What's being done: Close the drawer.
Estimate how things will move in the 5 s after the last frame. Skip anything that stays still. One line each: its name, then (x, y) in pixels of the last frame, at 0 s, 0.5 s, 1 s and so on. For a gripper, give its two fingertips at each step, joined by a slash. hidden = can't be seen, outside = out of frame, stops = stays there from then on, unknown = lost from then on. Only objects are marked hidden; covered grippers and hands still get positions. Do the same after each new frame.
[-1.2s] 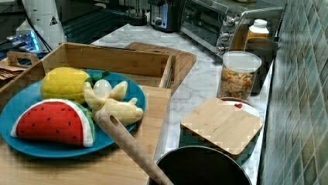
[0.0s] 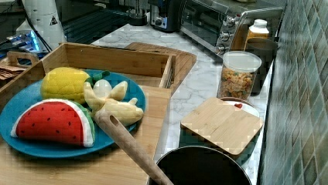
wooden drawer: (97, 78) (97, 78) (97, 78) (97, 78) (97, 78) (97, 78) (97, 79) (93, 86) (86, 98) (80, 108) hidden
robot gripper: (159, 18)/(142, 3) (155, 23)/(136, 7) (150, 29)/(129, 11) (143, 38)/(121, 17) (134, 49)/(112, 25) (130, 52)/(109, 31) (127, 55)/(105, 38) (122, 60)/(99, 44) (117, 67)/(92, 51) (113, 73)/(85, 58) (113, 79)/(83, 64)

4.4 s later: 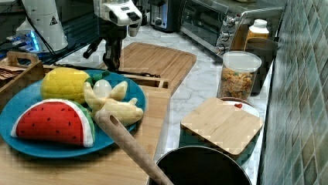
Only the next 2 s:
robot gripper: (113, 72)/(86, 57) (113, 78)/(83, 63) (112, 83)/(81, 70) (116, 82)/(84, 68) (118, 81)/(86, 67)

